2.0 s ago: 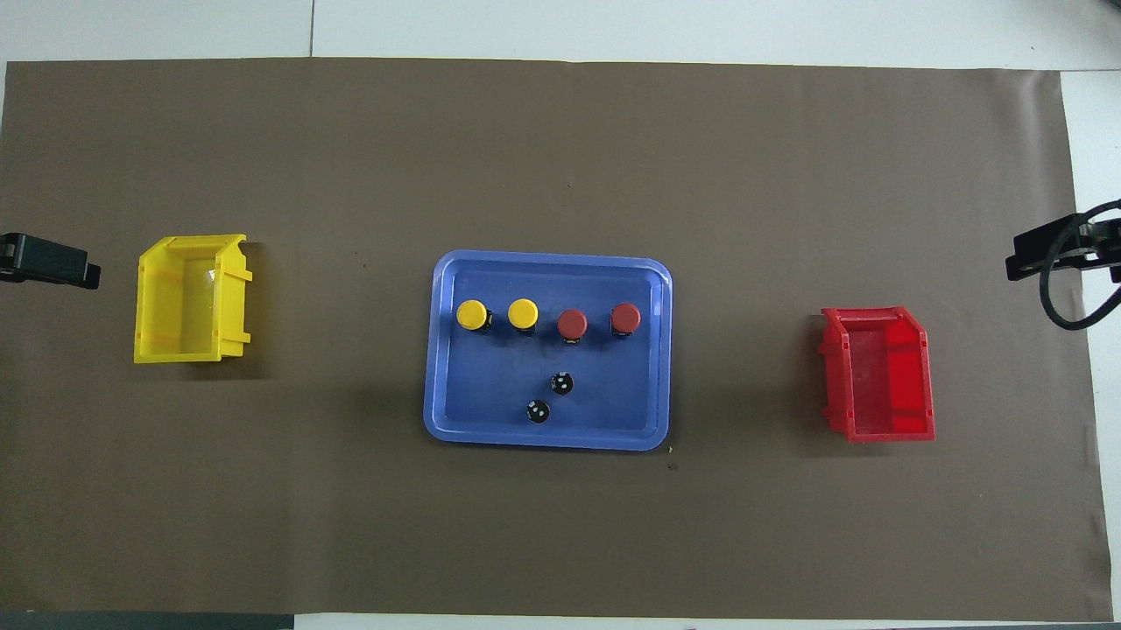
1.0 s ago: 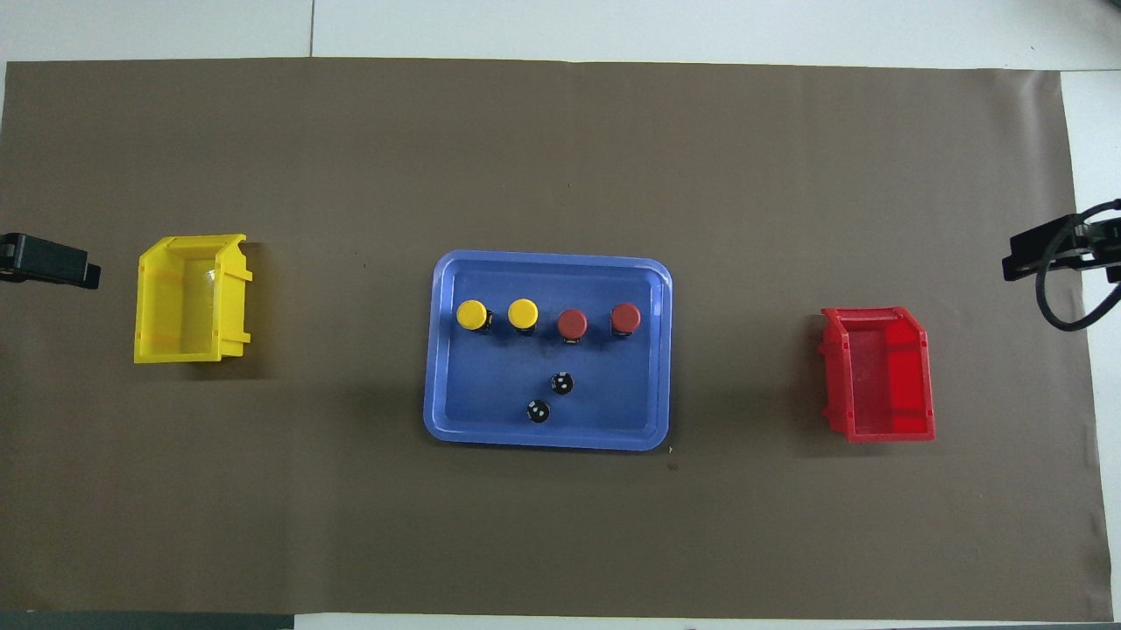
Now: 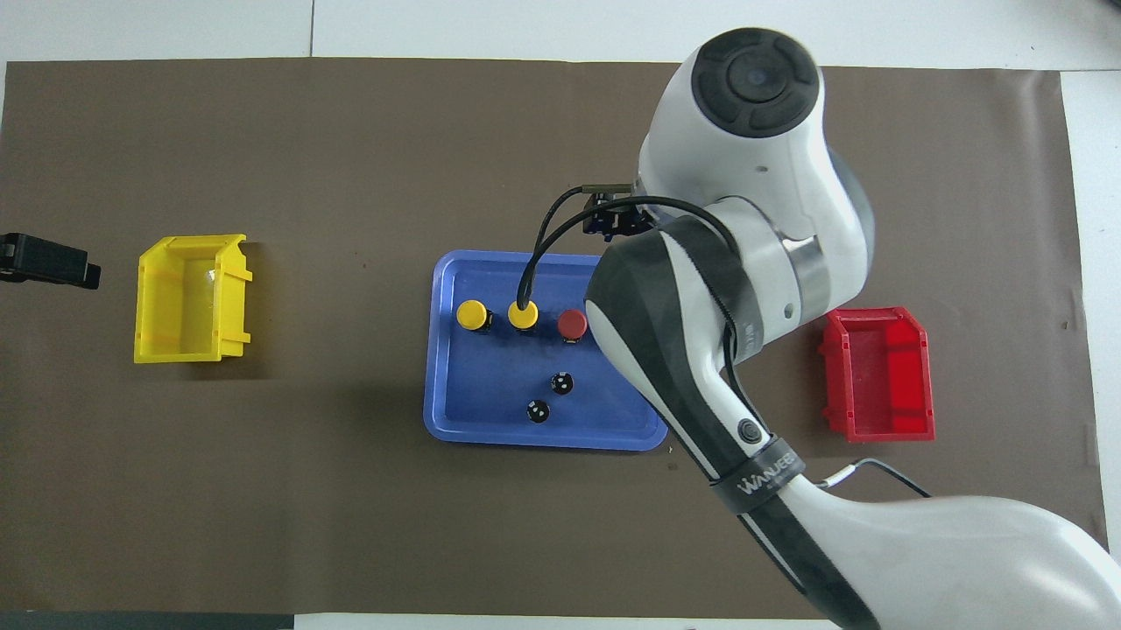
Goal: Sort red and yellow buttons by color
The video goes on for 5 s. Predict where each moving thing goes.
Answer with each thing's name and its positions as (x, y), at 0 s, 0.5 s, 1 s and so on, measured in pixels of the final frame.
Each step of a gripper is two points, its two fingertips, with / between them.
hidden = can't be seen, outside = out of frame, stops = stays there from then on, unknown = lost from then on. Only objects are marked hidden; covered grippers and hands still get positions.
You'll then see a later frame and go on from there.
robot's left gripper: (87, 275)/outside (80, 275)/outside (76, 285)/outside (78, 287)/outside (78, 287)/outside (112, 273)/(21, 273) (383, 281)/(306, 292) (486, 308)/(423, 320) (488, 313)/(433, 324) (493, 311)/(445, 320) (488, 314)/(453, 321)
robot's right gripper: (691, 233)/(614, 230) (683, 284)/(615, 281) (664, 302)/(608, 301) (652, 311)/(601, 312) (643, 313)/(604, 313) (652, 302)/(623, 302) (846, 288)/(813, 291) (936, 363)/(906, 366) (912, 380)/(884, 382) (896, 392)/(869, 394) (904, 389)/(865, 395)

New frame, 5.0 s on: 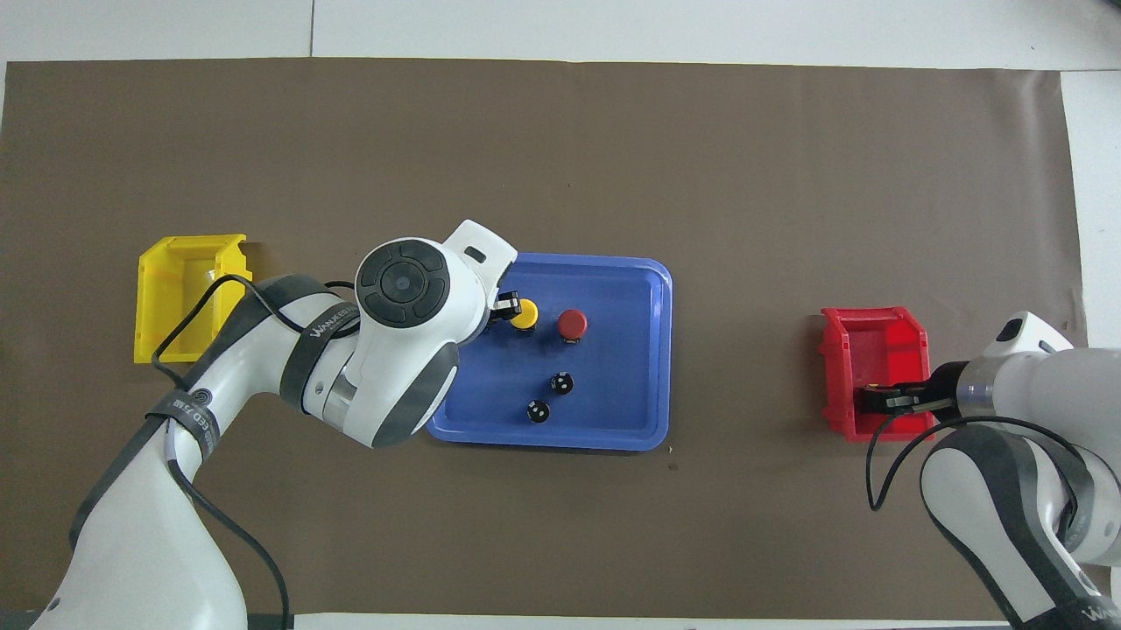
red button: (571, 326) (571, 326) (571, 326) (571, 326) (571, 326) (571, 326) hidden hidden hidden hidden (795, 277)
yellow button: hidden hidden (275, 266) (148, 279) (176, 314) (182, 325) stops
robot's left gripper: (489, 314)/(454, 321) (478, 310)/(449, 317) (293, 260)/(259, 265) (153, 270)/(120, 278) (183, 306)/(153, 313) (188, 315)/(159, 322) (194, 322)/(165, 329) (175, 301)/(109, 311) (120, 284)/(35, 288) (117, 287)/(22, 281) (244, 268)/(156, 274)
robot's right gripper: (905, 388)/(866, 394) (935, 352)/(892, 360) (842, 288)/(791, 291) (644, 272)/(593, 270) (595, 300)/(547, 300) (601, 307)/(555, 307) (603, 311)/(558, 312) (602, 314)/(557, 314) (593, 321)/(553, 321) (606, 302)/(577, 301) (831, 264)/(797, 265)

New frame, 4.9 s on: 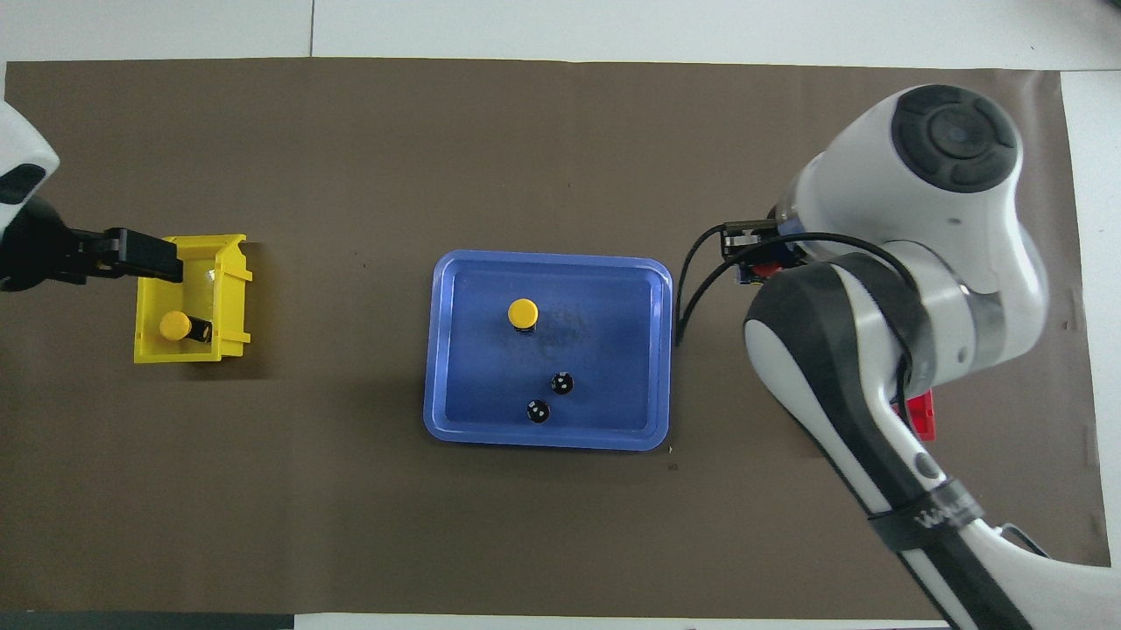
red button: (762, 268) (903, 310) (889, 341) (883, 354) (877, 357) stops
yellow button: (522, 315) (522, 315) hidden (522, 315) (522, 315) (509, 308) (429, 277) (235, 234) (164, 237) (181, 257) (187, 266)
robot's left gripper: (173, 270)/(81, 272) (472, 291)/(396, 301) (554, 306)/(488, 315) (551, 298)/(494, 306) (542, 302)/(497, 309) (533, 304)/(505, 309) (406, 246)/(375, 251) (223, 217)/(191, 219) (162, 218)/(131, 220) (180, 241)/(151, 244) (189, 254)/(161, 257)
robot's right gripper: (777, 259)/(744, 259) (924, 300)/(892, 301) (910, 332)/(881, 333) (896, 344)/(868, 346) (890, 350)/(862, 353) (898, 351)/(855, 355) (942, 325)/(882, 333) (1084, 269)/(990, 280) outside/(1046, 266) outside/(1072, 272) outside/(1059, 271)

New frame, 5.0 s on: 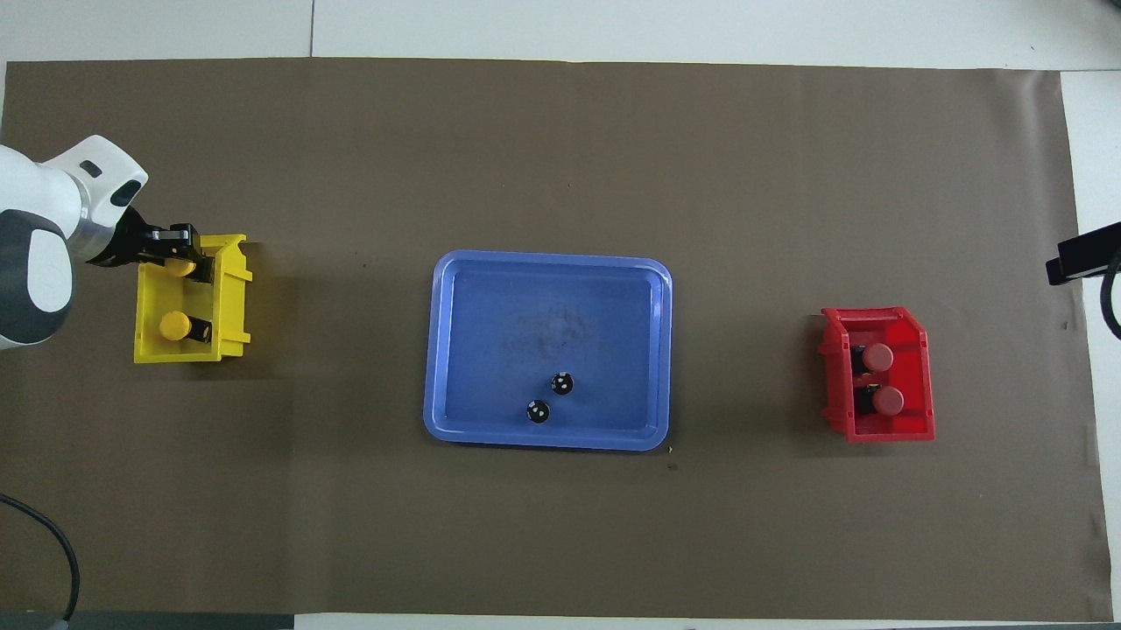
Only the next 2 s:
robot's left gripper: (191, 253)/(162, 256) (188, 253)/(142, 258) (209, 247)/(147, 252) (194, 240)/(120, 242) (135, 245)/(49, 245)

